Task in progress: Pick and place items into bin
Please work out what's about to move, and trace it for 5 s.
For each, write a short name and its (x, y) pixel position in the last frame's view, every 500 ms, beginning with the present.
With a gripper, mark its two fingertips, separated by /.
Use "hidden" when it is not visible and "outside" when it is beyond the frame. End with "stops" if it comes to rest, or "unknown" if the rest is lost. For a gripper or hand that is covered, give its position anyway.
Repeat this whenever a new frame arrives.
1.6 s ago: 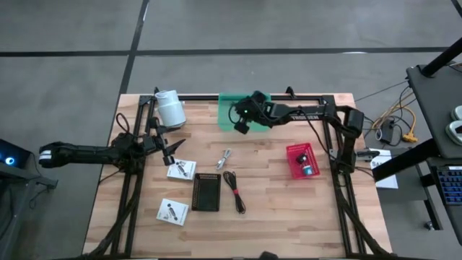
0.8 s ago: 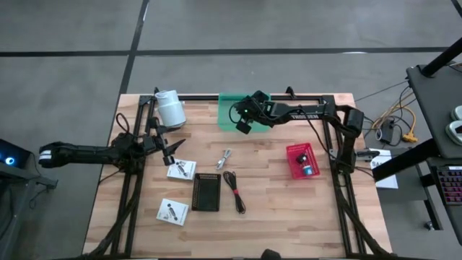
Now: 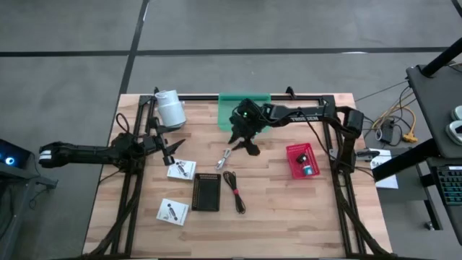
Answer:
white coiled cable: (224, 160) (224, 160) (224, 160) (224, 160) (223, 159) (223, 144) (231, 118) (241, 103) (244, 107) (248, 110) (250, 113)
robot's right gripper: (231, 150)/(229, 145) (228, 157)/(224, 150) (227, 161)/(222, 153) (226, 159)/(222, 151) (229, 158)/(227, 154) (229, 149)/(229, 149) (233, 109)/(233, 109) (247, 109)/(247, 109) (245, 111)/(248, 107) (230, 143)/(229, 138) (234, 171)/(229, 168)

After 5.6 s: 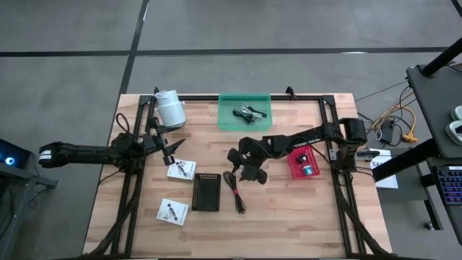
black cable with red strap: (235, 191) (235, 192) (235, 192) (235, 186) (237, 152) (239, 119) (244, 104) (250, 110) stops
robot's right gripper: (238, 180)/(231, 175) (235, 178)/(228, 172) (234, 177)/(228, 173) (234, 174)/(234, 174) (237, 151)/(237, 151) (250, 107)/(250, 107) (257, 94)/(257, 94) (257, 97)/(259, 93) (257, 116)/(258, 113) (281, 123)/(281, 122) (287, 132)/(287, 131)

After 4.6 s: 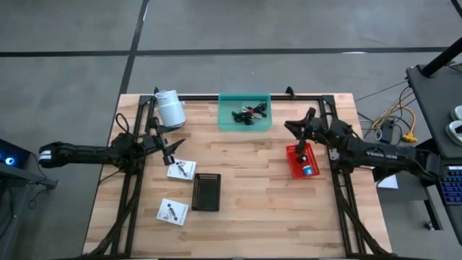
robot's left gripper: (181, 128)/(185, 138) (181, 128)/(185, 138) (187, 130)/(190, 140) (188, 150)/(189, 159) (183, 160)/(185, 168) (185, 156)/(187, 164) (181, 157)/(182, 165) (184, 154)/(184, 163) (181, 157)/(180, 165) (182, 162)/(181, 167) (182, 160)/(182, 160)
robot's right gripper: (283, 124)/(284, 122) (288, 134)/(288, 133) stops

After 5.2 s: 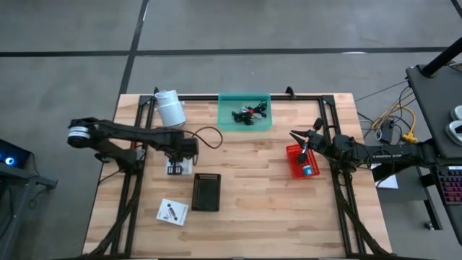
white product box: (180, 165) (193, 171) (206, 177) (212, 186) (208, 193) stops
robot's left gripper: (182, 155)/(182, 156) (190, 150)/(190, 150) (202, 166)/(202, 166) (207, 185)/(207, 185) (201, 187)/(201, 187) (199, 187)/(200, 187) (201, 188)/(205, 189) (193, 203)/(198, 206) (191, 222)/(195, 226) (199, 215)/(201, 221) (190, 223)/(191, 227)

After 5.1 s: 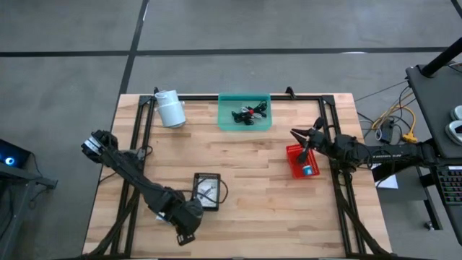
white product box: (173, 212) (173, 212) (173, 212) (173, 212) (174, 213) (174, 214) (173, 212) (174, 205) (190, 195) (204, 187) (207, 190)
robot's left gripper: (188, 225)/(189, 228) (176, 234)/(176, 237) (169, 227)/(169, 235) (166, 221)/(167, 231) (169, 222)/(169, 232) (169, 221)/(169, 225) (170, 227)/(170, 227) (175, 224)/(175, 224) (201, 193)/(201, 193) (211, 195)/(211, 195) (212, 199)/(213, 200)

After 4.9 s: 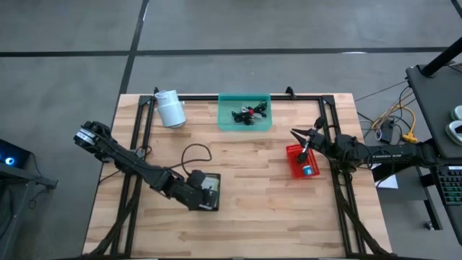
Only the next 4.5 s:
robot's left gripper: (213, 198)/(214, 198) (210, 197)/(214, 199) (221, 184)/(223, 189) (226, 185)/(226, 188) (224, 190)/(224, 190) (217, 193)/(217, 193) (226, 177)/(226, 177) (211, 156)/(211, 156) (190, 147)/(190, 147) (185, 151)/(185, 151)

